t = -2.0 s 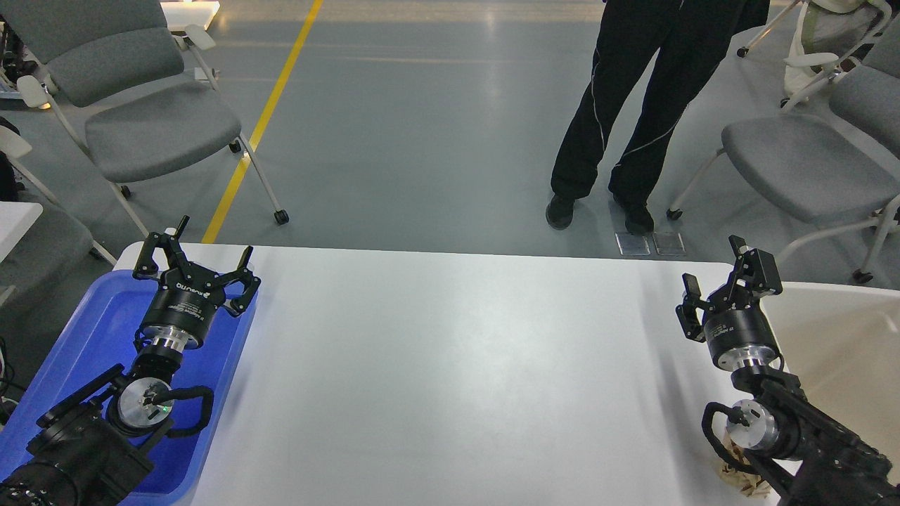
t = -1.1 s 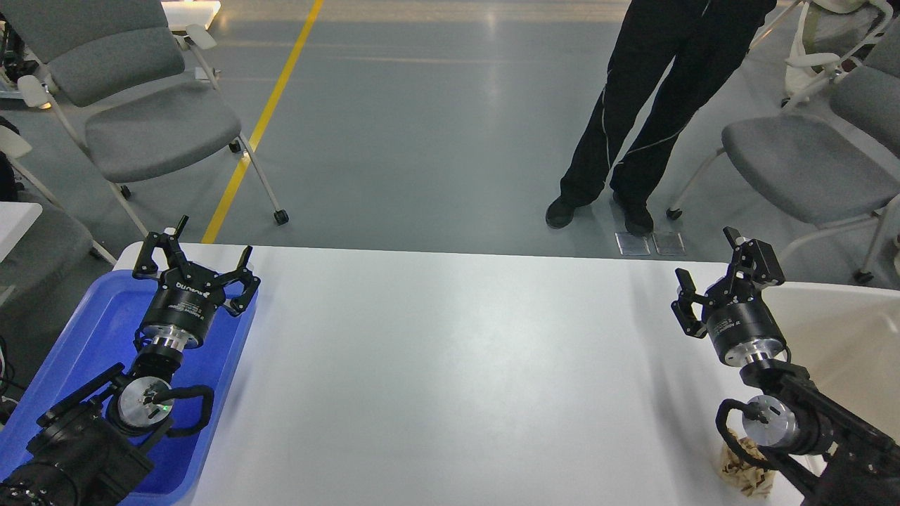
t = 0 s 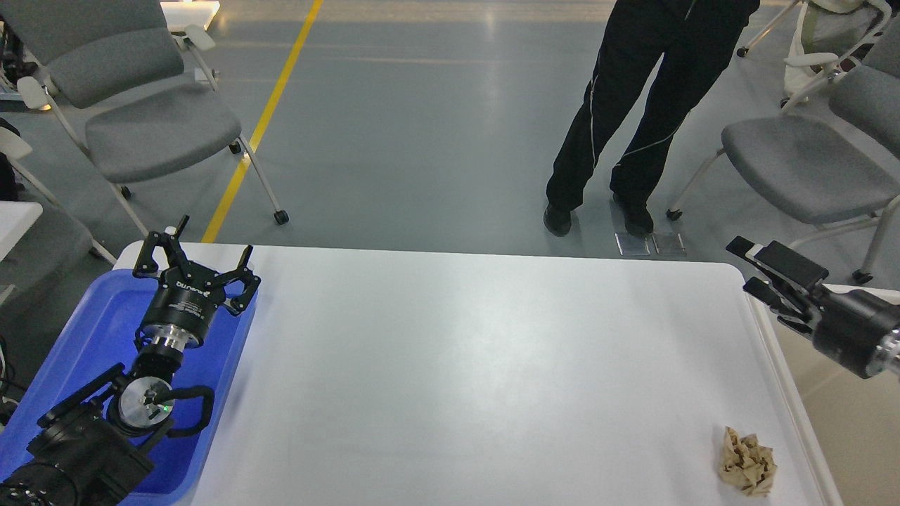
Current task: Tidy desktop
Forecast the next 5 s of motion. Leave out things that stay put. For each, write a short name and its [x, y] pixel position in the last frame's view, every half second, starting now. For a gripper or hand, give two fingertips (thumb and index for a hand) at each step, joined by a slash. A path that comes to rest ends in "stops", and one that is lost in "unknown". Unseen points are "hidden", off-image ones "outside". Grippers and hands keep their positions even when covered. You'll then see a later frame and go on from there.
crumpled brown paper ball: [747, 462] [747, 462] [747, 462] [748, 462] [752, 459] [754, 458] [756, 456] [770, 442] [820, 389] [870, 336] [897, 285]
robot's right gripper: [733, 245]/[752, 276] [747, 367]/[797, 371] [741, 448]/[793, 441] [727, 464]/[778, 456] [721, 462]/[772, 454] [708, 458]/[757, 450] [726, 456]/[726, 456] [743, 446]/[743, 446] [778, 396]/[778, 396] [849, 333]/[849, 333] [877, 285]/[877, 285]

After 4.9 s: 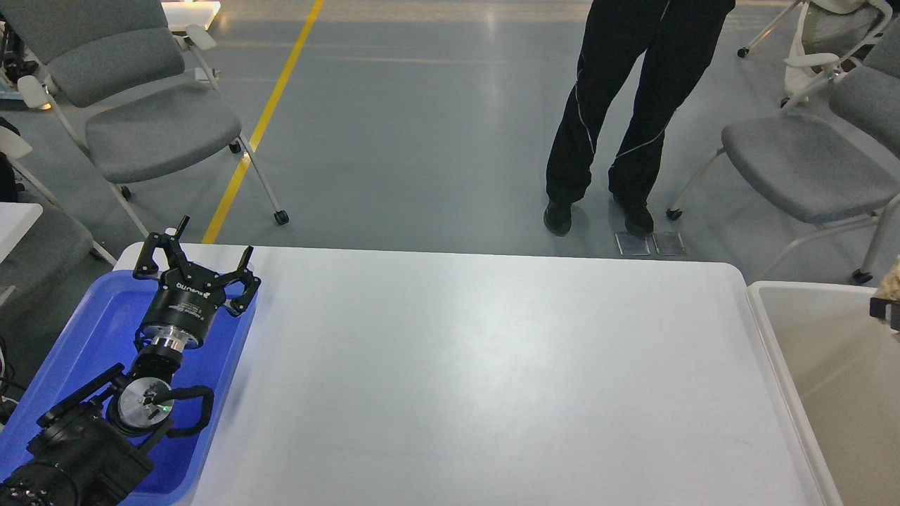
crumpled brown paper ball: [897, 285] hidden hidden hidden hidden hidden [889, 409] [891, 408] hidden hidden hidden
hand on the left: outside outside outside outside outside outside [679, 0]/[669, 4] [676, 1]/[669, 13] [712, 9]/[707, 30] [758, 19]/[754, 48] [804, 32]/[799, 62]
robot's right gripper: [876, 290]/[876, 290] [892, 266]/[892, 266] outside outside outside outside outside outside outside outside outside

